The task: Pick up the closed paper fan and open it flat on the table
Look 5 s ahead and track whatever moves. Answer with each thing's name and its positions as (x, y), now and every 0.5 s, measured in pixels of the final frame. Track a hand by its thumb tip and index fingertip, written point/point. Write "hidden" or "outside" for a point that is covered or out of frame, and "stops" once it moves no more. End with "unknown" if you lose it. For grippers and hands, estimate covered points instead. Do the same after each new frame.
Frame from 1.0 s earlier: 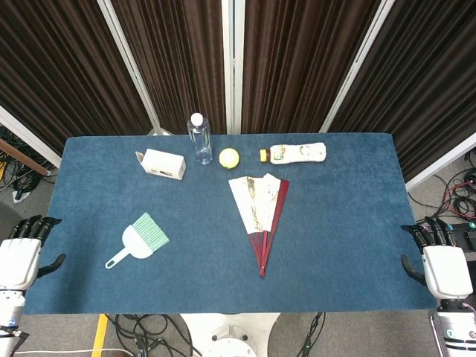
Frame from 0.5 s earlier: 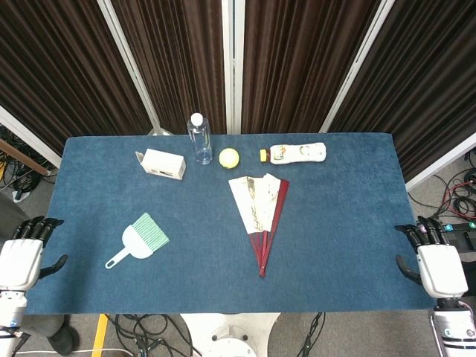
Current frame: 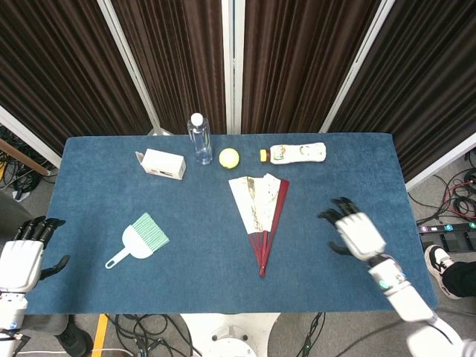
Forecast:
paper folding fan with red ribs: (260, 212) (260, 212) (258, 212) (250, 211) (235, 216) (218, 213) (203, 204) (191, 196) (190, 194) (190, 194) (195, 191)
left robot hand: (69, 256)/(65, 221) (66, 257)/(62, 222) (69, 256)/(64, 221) (76, 250)/(72, 214) (120, 238)/(120, 201) (176, 233)/(178, 199) (196, 227)/(196, 195) (196, 213)/(188, 188) (187, 203)/(184, 187) (184, 203)/(182, 187) (182, 197)/(177, 188)
right robot hand: (330, 243)/(318, 216) (289, 230)/(279, 205) (274, 226)/(263, 208) (257, 222)/(249, 212) (242, 219)/(232, 212) (225, 211)/(215, 202) (208, 198)/(200, 189) (198, 190)/(191, 182) (199, 190)/(191, 183) (201, 190)/(193, 183) (206, 186)/(199, 179)

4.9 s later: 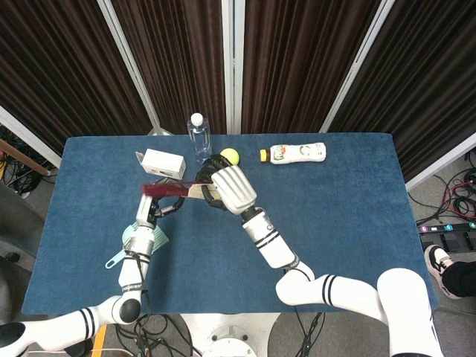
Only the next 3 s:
paper folding fan with red ribs: (194, 191) (201, 190) (214, 190) (225, 191) (230, 207) (232, 218) (234, 222)
left robot hand: (183, 197)/(178, 186) (176, 198)/(170, 197) (155, 203)/(151, 195) (140, 209)/(140, 196) (150, 224)/(155, 202) (158, 245)/(173, 204) (141, 230)/(146, 184)
right robot hand: (204, 187)/(196, 180) (216, 183)/(208, 175) (244, 196)/(235, 188) (265, 207)/(256, 199) (281, 219)/(269, 207) (299, 240)/(282, 204) (327, 230)/(319, 187)

